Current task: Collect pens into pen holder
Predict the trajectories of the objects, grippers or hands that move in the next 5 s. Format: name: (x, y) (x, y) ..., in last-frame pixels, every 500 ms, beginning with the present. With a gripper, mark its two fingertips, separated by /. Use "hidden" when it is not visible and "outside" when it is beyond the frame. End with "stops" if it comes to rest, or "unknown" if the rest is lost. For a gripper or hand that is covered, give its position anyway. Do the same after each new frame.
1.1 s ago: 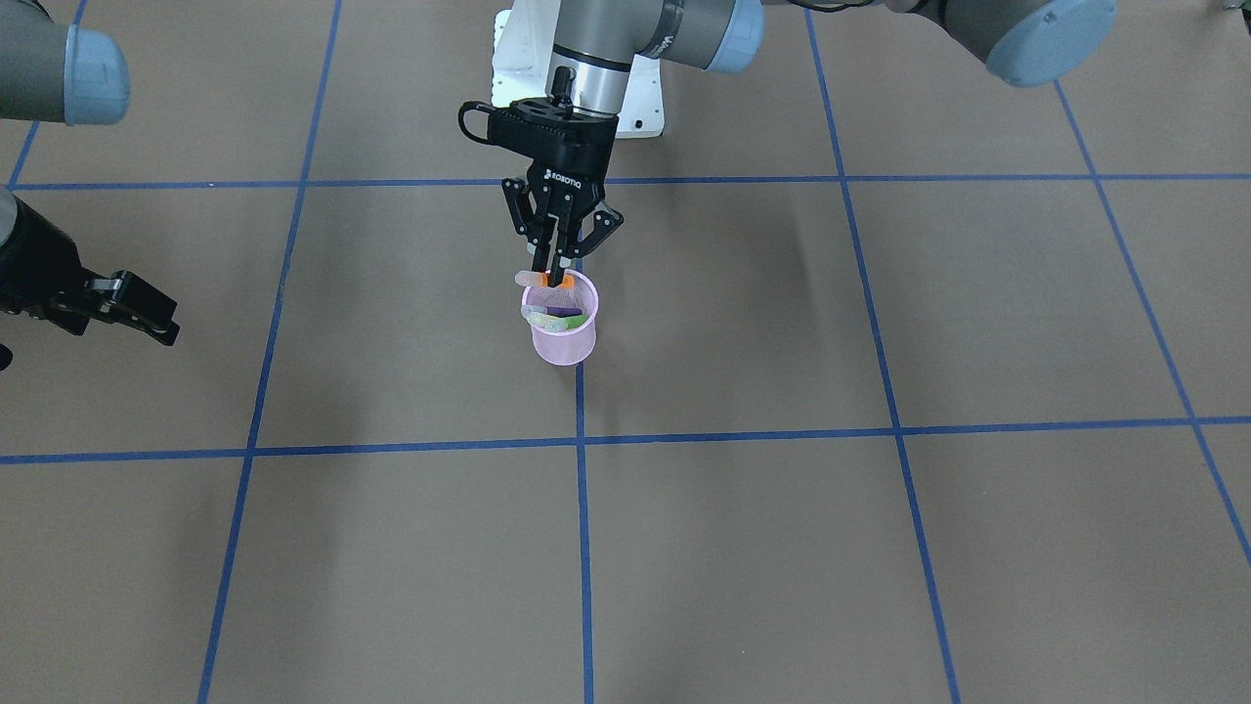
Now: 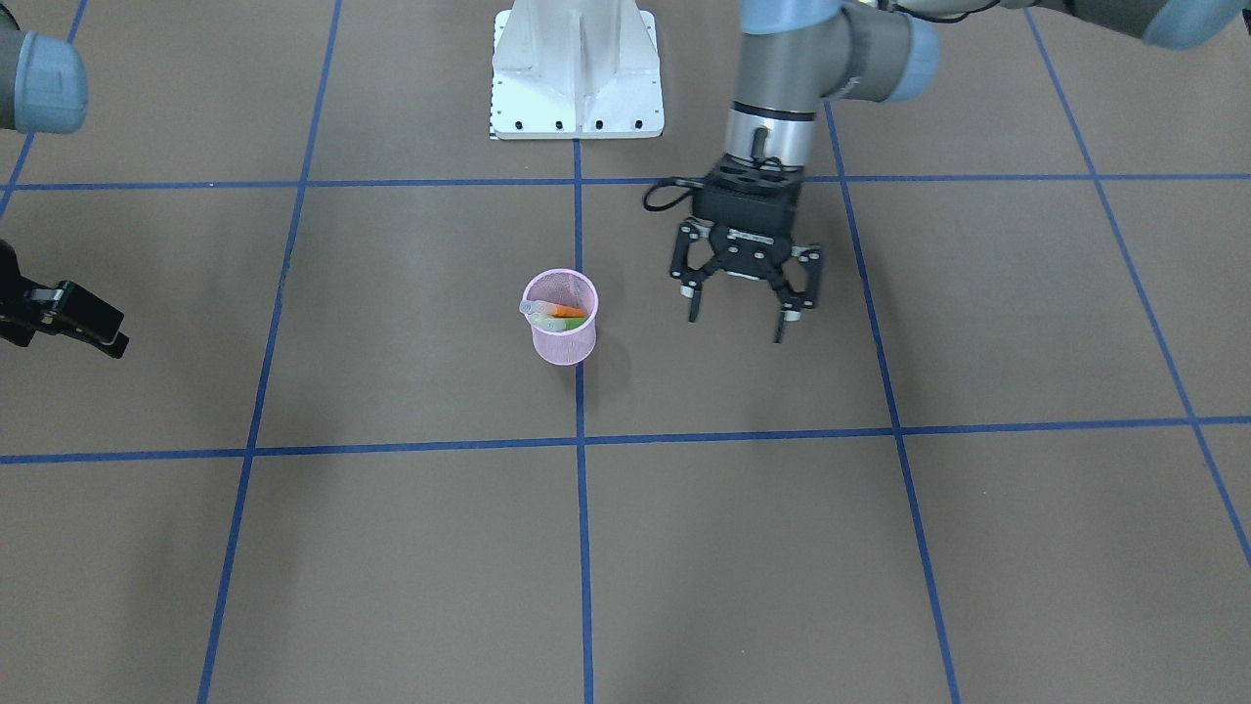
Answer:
robot's left gripper: (772, 342)/(697, 324) (1071, 350)/(986, 336) outside/(1196, 329) outside outside outside outside outside outside stops
robot's right gripper: (121, 350)/(34, 341) outside outside outside outside outside outside outside outside stops

